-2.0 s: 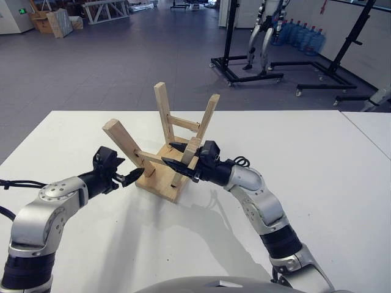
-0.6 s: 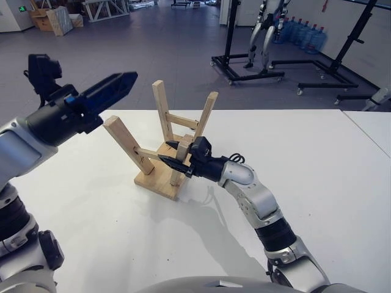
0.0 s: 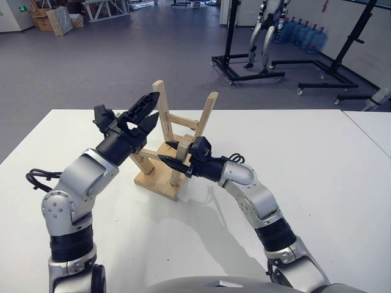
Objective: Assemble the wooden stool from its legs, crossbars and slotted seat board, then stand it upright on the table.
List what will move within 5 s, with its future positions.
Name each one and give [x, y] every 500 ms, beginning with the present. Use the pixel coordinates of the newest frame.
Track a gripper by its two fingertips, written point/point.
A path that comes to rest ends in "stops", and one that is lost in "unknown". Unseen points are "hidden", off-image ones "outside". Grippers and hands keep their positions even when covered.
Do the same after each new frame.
left gripper: [159, 93]/[159, 112] [163, 122]/[166, 140] [147, 70]/[149, 95] [160, 110]/[161, 128] [160, 108]/[159, 127] [164, 112]/[162, 130] [169, 120]/[168, 137] outside outside outside [87, 99]/[60, 110]
right gripper: [158, 155]/[166, 142] [158, 155]/[166, 142] [158, 155]/[166, 142] [159, 154]/[167, 142] [158, 153]/[166, 141] [158, 154]/[166, 141] [160, 155]/[168, 143] [169, 163]/[177, 149] [182, 174]/[191, 158] [195, 186]/[204, 167] [213, 149]/[234, 141]

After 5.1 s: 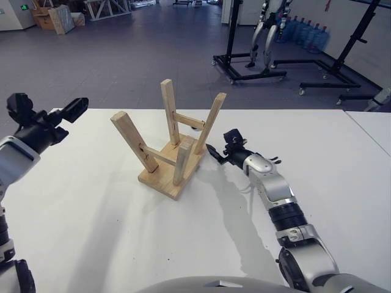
wooden stool: [172, 146] [172, 146] [171, 148] [160, 153] [164, 148] [169, 145] [169, 144] [167, 145] [153, 145] [147, 145] [171, 148]
left gripper: [87, 99]/[60, 110] [96, 110]/[69, 120] [104, 118]/[79, 126] [107, 120]/[82, 128] [112, 118]/[87, 127] [106, 119]/[80, 126] [134, 166]/[108, 161] [142, 170]/[116, 162] [118, 164]/[89, 158] [101, 158]/[71, 154] [131, 165]/[104, 159]
right gripper: [206, 144]/[230, 140] [189, 167]/[202, 150] [172, 193]/[180, 164] [136, 194]/[142, 165] [132, 179]/[142, 152] [174, 184]/[182, 155] [216, 149]/[236, 140] [211, 150]/[233, 144] [206, 153]/[229, 148] [206, 153]/[229, 148] [215, 161]/[237, 154]

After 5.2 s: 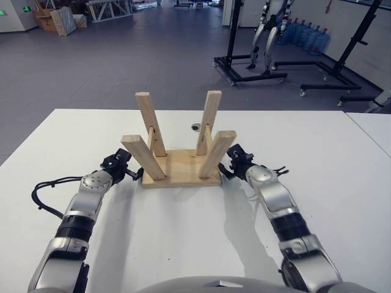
wooden stool: [181, 149] [186, 161] [188, 160] [187, 160] [186, 161] [187, 161] [187, 168] [188, 181] [190, 187] stops
left gripper: [143, 168]/[117, 162] [141, 178]/[114, 169] [76, 180]/[67, 157] [128, 181]/[121, 154] [158, 180]/[154, 155] [156, 172]/[153, 156] [153, 149]/[151, 144] [154, 128]/[151, 132] [160, 129]/[157, 137] [155, 145]/[150, 151] [131, 190]/[123, 182]
right gripper: [219, 164]/[241, 156] [226, 179]/[246, 167] [282, 162]/[296, 145] [244, 172]/[249, 149] [218, 174]/[218, 152] [215, 165]/[215, 153] [216, 151]/[215, 143] [212, 132]/[211, 134] [207, 127]/[207, 134] [224, 146]/[223, 151] [262, 211]/[261, 200]

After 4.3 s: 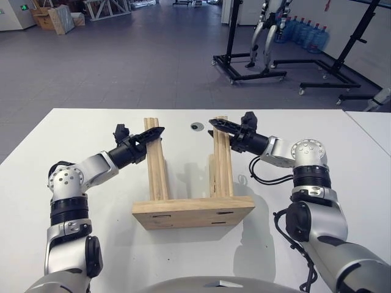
wooden stool: [192, 184] [192, 184] [192, 184] [196, 186] [199, 187] [199, 187] [199, 180] [202, 148] [189, 121] [185, 120] [186, 118]
left gripper: [164, 128]/[161, 139] [140, 172]/[134, 169] [116, 216]/[107, 200] [134, 223]/[127, 203] [150, 229]/[145, 206] [157, 232]/[152, 210] [167, 218]/[161, 207] [166, 168]/[161, 162] [155, 104]/[153, 112] [152, 94]/[151, 103] [153, 91]/[152, 106]
right gripper: [209, 121]/[208, 131] [247, 185]/[246, 180] [285, 249]/[283, 229] [255, 238]/[255, 217] [231, 228]/[232, 208] [229, 227]/[230, 209] [229, 212]/[230, 202] [237, 156]/[238, 153] [218, 104]/[218, 112] [215, 95]/[216, 104] [219, 89]/[216, 109]

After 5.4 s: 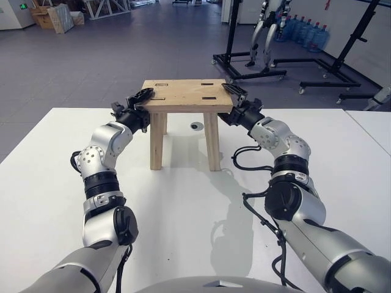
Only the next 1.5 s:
left gripper: [153, 89]/[152, 109] [148, 78]/[148, 112] [22, 110]/[20, 125] [11, 93]/[3, 99]
right gripper: [222, 84]/[217, 112] [225, 80]/[222, 114] [312, 112]/[319, 131] [308, 94]/[343, 97]

